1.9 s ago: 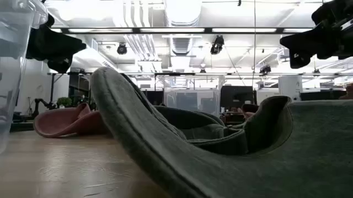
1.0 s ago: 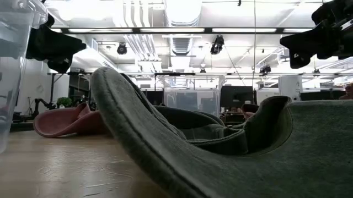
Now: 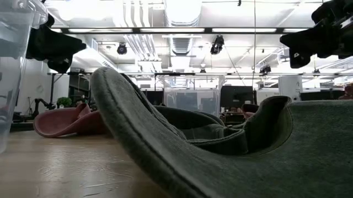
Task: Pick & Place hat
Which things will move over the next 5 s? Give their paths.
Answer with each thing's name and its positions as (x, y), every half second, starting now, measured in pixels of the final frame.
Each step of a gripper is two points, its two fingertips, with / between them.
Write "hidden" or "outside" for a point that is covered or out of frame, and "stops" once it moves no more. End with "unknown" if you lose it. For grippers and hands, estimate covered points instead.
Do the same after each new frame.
pink visor hat: (281, 118) (281, 118) (281, 118) (281, 118) (281, 118) (281, 118) (276, 114) (268, 107) (267, 92) (248, 60) (220, 45)
robot's right gripper: (281, 40)/(281, 40) (275, 27)/(275, 27) (261, 46)/(261, 59) (269, 61)/(278, 69) (306, 83)/(319, 84) (313, 107)/(328, 107) (308, 118)/(320, 120) (302, 111)/(302, 112) (295, 81)/(296, 81) (276, 46)/(276, 46) (226, 38)/(227, 38)

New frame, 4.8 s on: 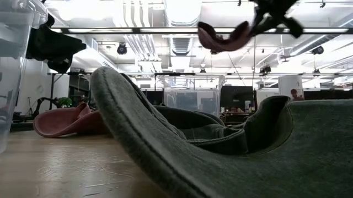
pink visor hat: (225, 38) (213, 54) (201, 69) (191, 85) (193, 102) (194, 110) stops
robot's right gripper: (244, 38)/(244, 38) (216, 58)/(216, 58) (206, 71)/(206, 71) (209, 77)/(210, 77) (205, 76)/(217, 81) (195, 62)/(210, 71) (201, 53)/(216, 66) (210, 40)/(224, 56) (230, 19)/(242, 42) (271, 10)/(280, 37) outside/(345, 20)

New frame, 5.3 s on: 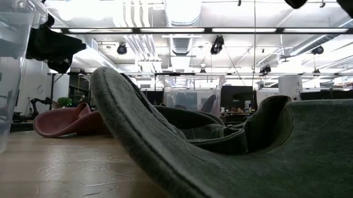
robot's right gripper: outside outside outside outside (312, 108)/(312, 108) (270, 106)/(270, 106) (258, 101)/(260, 99) (255, 80)/(265, 81) (308, 74)/(323, 74) outside outside

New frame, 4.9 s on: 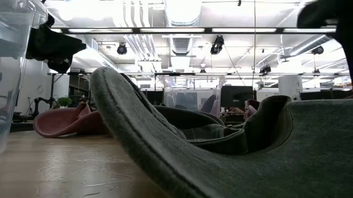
pink visor hat: (292, 119) (292, 119) (292, 119) (288, 111) (266, 65) (243, 18) (234, 29) (211, 28) (204, 49) (196, 70) (190, 96)
robot's right gripper: outside outside (340, 115)/outside (339, 107)/(340, 107) (310, 51)/(311, 51) (277, 14)/(277, 14) (259, 24)/(259, 24) (232, 24)/(232, 24) (214, 62)/(214, 62) (207, 78)/(207, 78) (205, 75)/(214, 80)

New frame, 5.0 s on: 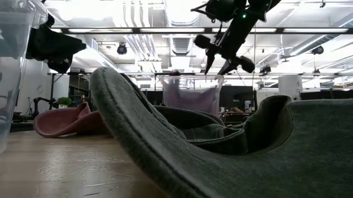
dark green visor hat: (243, 146) (243, 146) (243, 146) (243, 146) (243, 146) (243, 146) (251, 143) (251, 110) (231, 37) (207, 10) (184, 13)
robot's left gripper: (84, 50)/(82, 47) (84, 50)/(82, 47) (84, 50)/(82, 47) (84, 50)/(82, 47) (85, 46)/(82, 42) (85, 45)/(83, 41) (85, 44)/(83, 40) (83, 25)/(81, 20) (82, 9)/(79, 3) (101, 19)/(96, 4) (124, 28)/(123, 11)
robot's right gripper: (205, 75)/(214, 80) (205, 47)/(216, 57) (206, 31)/(218, 47) outside/(248, 25) (285, 28)/(303, 64) (318, 98)/(339, 128) (289, 118)/(290, 121) (284, 79)/(284, 79) (253, 4)/(253, 5) (228, 0)/(229, 0) (206, 2)/(207, 2)

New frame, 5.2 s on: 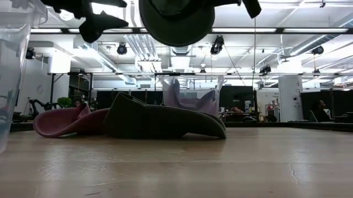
dark green visor hat: (176, 14) (180, 26) (179, 41) (165, 33) (162, 27) (153, 30) (121, 34) hidden hidden hidden hidden
robot's left gripper: (127, 20)/(126, 3) outside outside (141, 12)/outside (139, 17)/outside (138, 12)/(138, 12) outside outside outside outside outside
robot's right gripper: (202, 6)/(202, 6) (208, 22)/(208, 22) (211, 48)/(211, 48) (192, 18)/(192, 18) (191, 12)/(191, 13) (190, 14)/(190, 14) (205, 27)/(205, 30) (216, 41)/(215, 39) (220, 56)/(219, 52) (218, 60)/(218, 56) (181, 18)/(181, 26)

